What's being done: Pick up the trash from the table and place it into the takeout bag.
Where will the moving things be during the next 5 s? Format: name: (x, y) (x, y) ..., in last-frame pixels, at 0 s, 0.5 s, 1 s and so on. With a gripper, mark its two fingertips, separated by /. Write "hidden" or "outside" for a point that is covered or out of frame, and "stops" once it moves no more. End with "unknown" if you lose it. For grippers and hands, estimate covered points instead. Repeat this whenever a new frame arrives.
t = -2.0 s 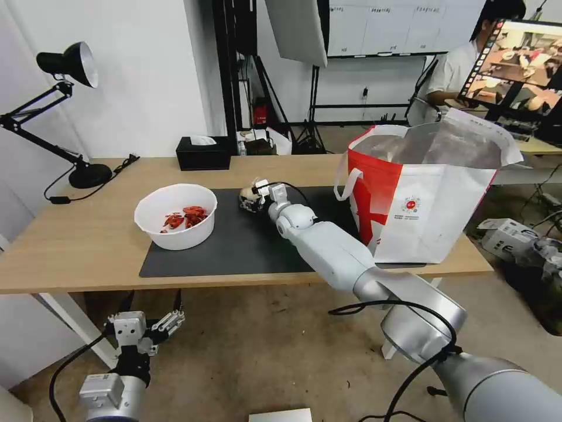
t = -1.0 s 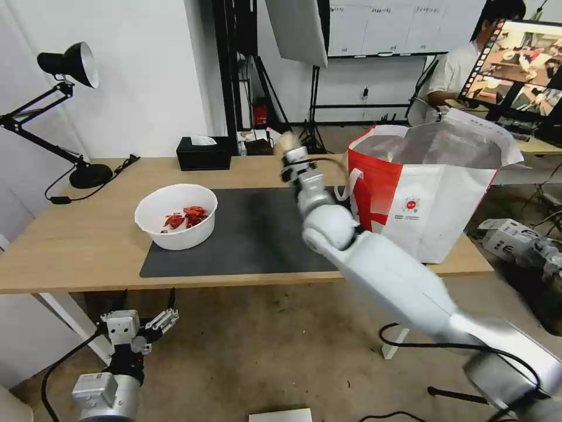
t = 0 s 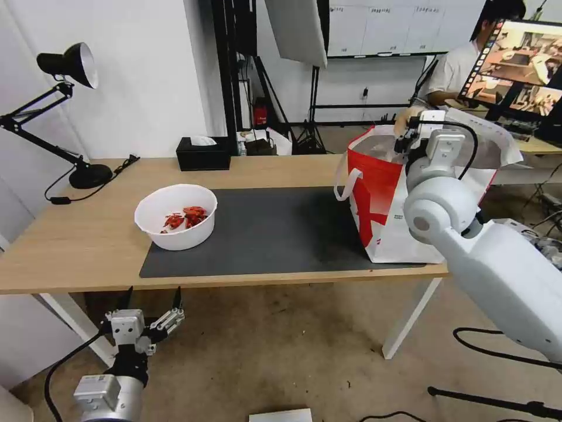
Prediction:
robot's right gripper: (413, 123)/(411, 123) (419, 138)/(399, 137) (425, 146)/(384, 144) (426, 139)/(381, 136) (428, 129)/(382, 127) (413, 167)/(369, 170) (412, 220)/(368, 225) (401, 268)/(357, 272) (394, 294)/(352, 294) (395, 294)/(352, 294) (396, 286)/(353, 287)

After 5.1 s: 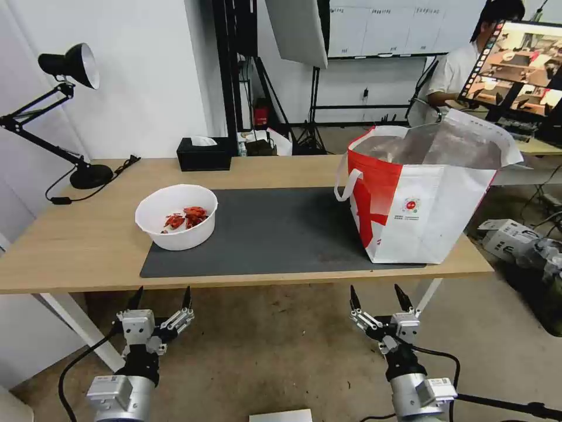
white bowl with crayfish shells: (177, 216) (177, 216) (177, 216) (177, 216) (177, 216) (177, 216) (177, 216) (182, 217) (185, 217) (177, 186) (184, 172)
robot's left gripper: (140, 290)/(189, 288) (128, 266)/(177, 264) (111, 222)/(156, 219) (107, 216)/(145, 207) (117, 223)/(153, 213) (132, 226)/(164, 214) (139, 226)/(165, 216) (150, 223)/(158, 220) (152, 216)/(153, 216) (138, 177)/(138, 177) (147, 161)/(148, 161)

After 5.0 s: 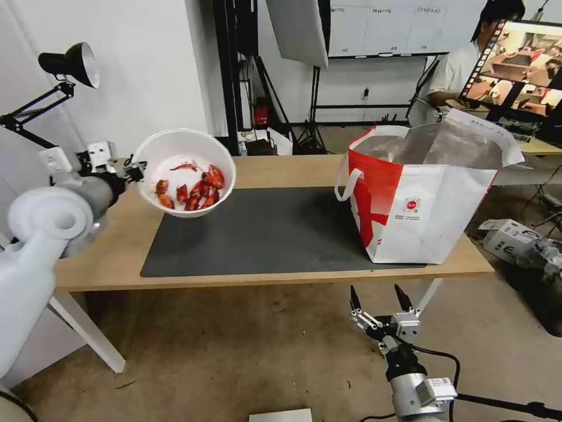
white bowl with crayfish shells: (184, 172) (239, 140) (317, 108) (387, 96) (405, 114) (409, 138) (412, 163) (414, 178) hidden hidden hidden
robot's left gripper: (147, 161)/(148, 161) (200, 125)/(201, 124) (270, 93)/(270, 93) (351, 74)/(351, 74) (371, 88)/(372, 88) (385, 114)/(385, 114) (386, 143)/(386, 143) (383, 160)/(384, 160) (383, 160)/(391, 163) (375, 149)/(406, 159) (384, 117)/(429, 127)

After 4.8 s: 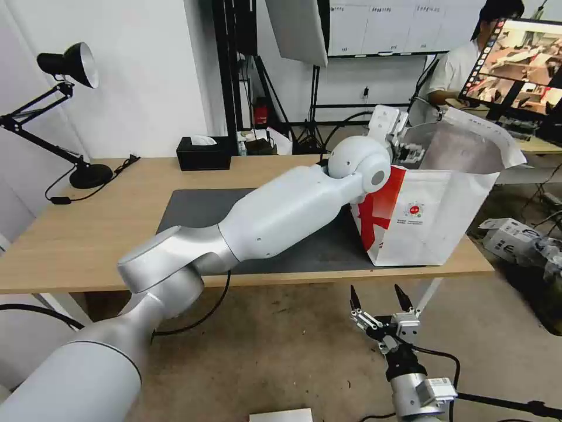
robot's left gripper: (378, 134)/(419, 145) (379, 94)/(428, 101) (315, 73)/(361, 76) (261, 120)/(302, 125) (208, 172)/(246, 178) (159, 230)/(202, 232) (141, 263)/(188, 263) (139, 276)/(186, 275) (143, 287)/(190, 286) (146, 294)/(193, 293) (147, 294)/(193, 294)

